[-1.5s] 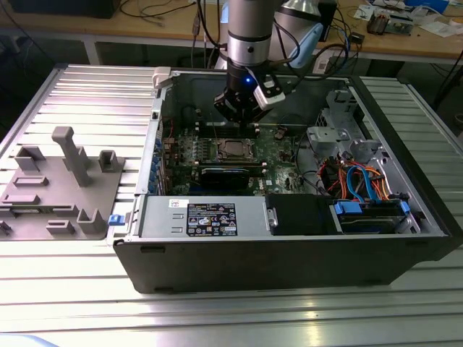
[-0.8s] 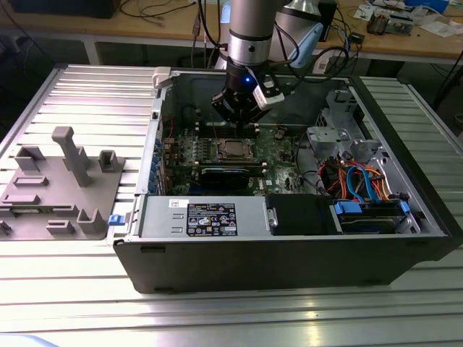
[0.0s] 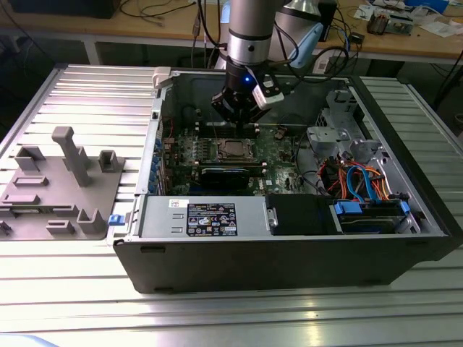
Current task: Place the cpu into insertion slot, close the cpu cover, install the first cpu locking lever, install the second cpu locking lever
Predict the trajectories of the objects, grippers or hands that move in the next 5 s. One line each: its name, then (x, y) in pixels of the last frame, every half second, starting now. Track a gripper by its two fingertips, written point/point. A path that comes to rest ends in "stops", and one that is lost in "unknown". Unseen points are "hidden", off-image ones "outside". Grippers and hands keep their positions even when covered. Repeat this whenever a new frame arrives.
gripper: (238, 135)/(238, 134) (238, 134)/(238, 134) (238, 133)/(238, 133) (238, 132)/(238, 132) (237, 132)/(237, 132) (236, 132)/(236, 132) (234, 132)/(233, 132) (233, 131)/(232, 131) stops

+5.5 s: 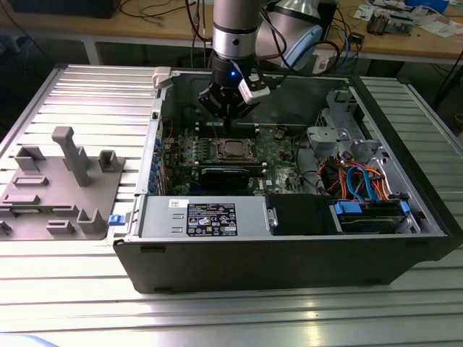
gripper: (227, 130)/(226, 130) (226, 130)/(226, 130) (225, 130)/(224, 130) (223, 130)/(222, 130) (221, 130)/(221, 130) (219, 129)/(218, 129) (217, 129)/(216, 129) (214, 129)/(214, 129) (212, 128)/(211, 128) (208, 128)/(208, 128) (207, 127)/(206, 127)

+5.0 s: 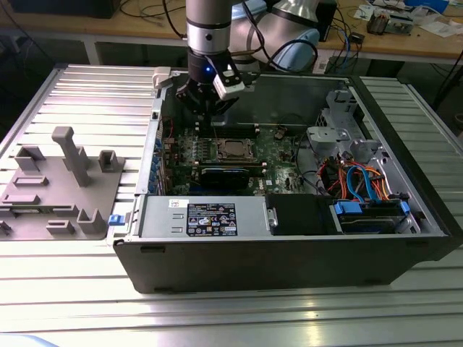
gripper: (207, 127)/(206, 127) (206, 126)/(205, 126) (205, 124)/(204, 124) (205, 121)/(204, 121) (207, 120)/(206, 120) (208, 120)/(208, 120) (209, 120)/(209, 120) (209, 120)/(209, 120) (210, 120)/(210, 120) (213, 120)/(212, 120) (216, 120)/(216, 120)

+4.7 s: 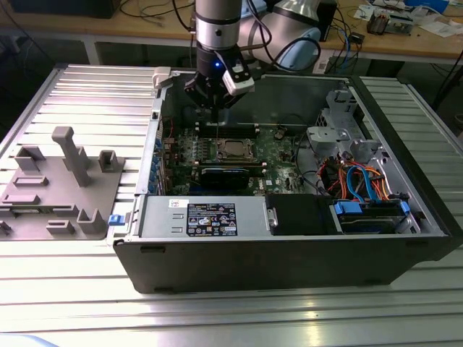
metal CPU locking lever: (218, 126) (226, 130) (231, 133) stops
gripper: (214, 120)/(214, 120) (217, 120)/(217, 120) (219, 121)/(219, 120) (220, 121)/(219, 120) (220, 122)/(220, 122) (220, 124)/(220, 124) (220, 125)/(220, 125) (221, 127)/(220, 127) stops

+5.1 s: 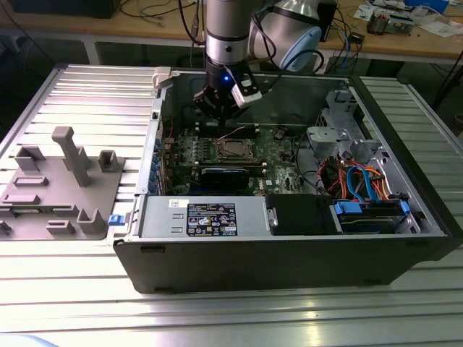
gripper: (221, 130)/(221, 130) (221, 131)/(221, 131) (222, 131)/(222, 131) (223, 131)/(222, 131) (224, 132)/(224, 132) (226, 133)/(225, 133) (229, 134)/(228, 134) (233, 135)/(232, 135) (235, 136)/(235, 136) stops

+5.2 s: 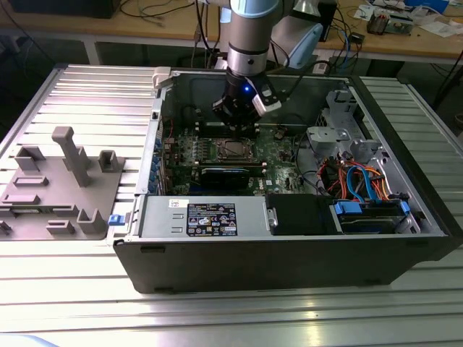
gripper: (237, 136)/(236, 136) (238, 137)/(238, 137) (241, 137)/(240, 137) (241, 136)/(240, 136) (241, 135)/(241, 135) (241, 138)/(241, 138) (242, 144)/(242, 144) (242, 146)/(242, 146) (243, 143)/(243, 143) stops

